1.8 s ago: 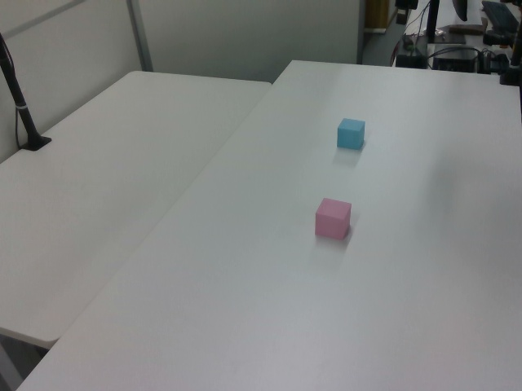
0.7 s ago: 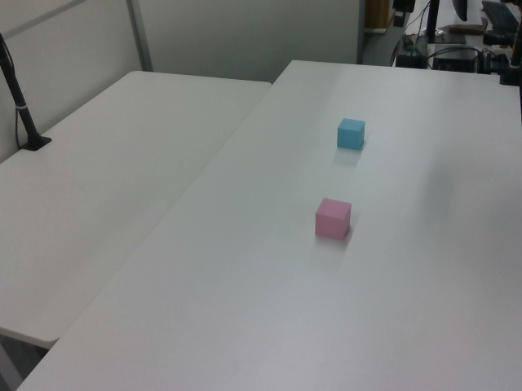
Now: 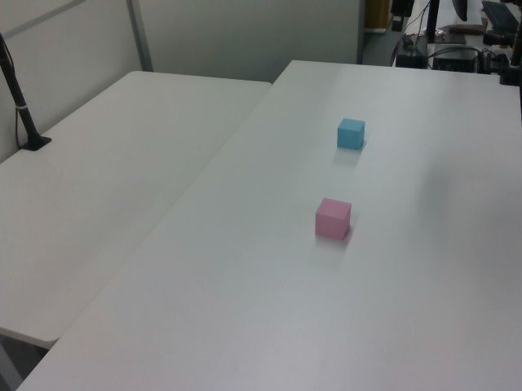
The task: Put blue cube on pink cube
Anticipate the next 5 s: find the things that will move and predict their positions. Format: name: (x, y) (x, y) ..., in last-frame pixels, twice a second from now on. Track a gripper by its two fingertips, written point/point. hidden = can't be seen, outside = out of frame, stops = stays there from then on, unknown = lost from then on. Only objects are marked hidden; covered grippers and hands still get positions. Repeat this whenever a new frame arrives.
gripper: (406, 17)/(397, 32) (406, 18)/(396, 33) (406, 22)/(397, 36) (406, 23)/(397, 37) (406, 23)/(397, 37) (400, 30)/(390, 45) (385, 51)/(375, 66) (362, 86)/(351, 101) (357, 103)/(347, 119) (353, 113)/(343, 130) (353, 119)/(342, 137)

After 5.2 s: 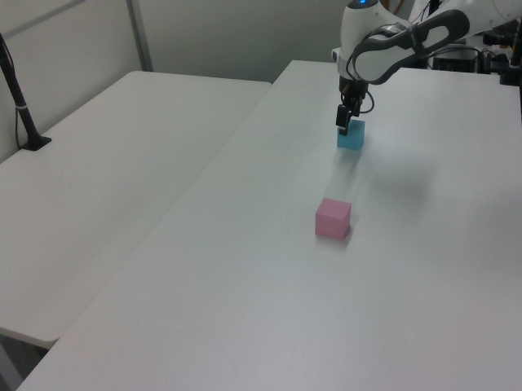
blue cube: (351, 134) (351, 134) (352, 132) (354, 117) (346, 117) (335, 139) (334, 164) (338, 183) (338, 192) (336, 196) (335, 199)
gripper: (355, 117)/(344, 135) (359, 119)/(348, 137) (358, 128)/(349, 139) (362, 113)/(353, 124) (354, 110)/(343, 119) (341, 137)/(331, 146) (341, 161)/(331, 173) (346, 178)/(337, 192) (347, 186)/(338, 200) (343, 189)/(333, 204) (346, 185)/(330, 210)

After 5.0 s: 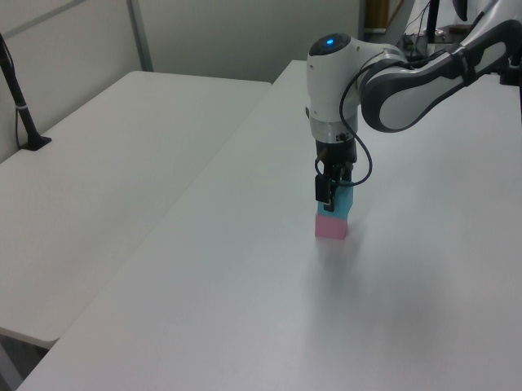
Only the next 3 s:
gripper: (346, 185)/(330, 210) (347, 162)/(329, 185) (379, 85)/(363, 106) (405, 36)/(389, 53) (412, 22)/(399, 39) (418, 14)/(404, 30) (413, 14)/(398, 29)

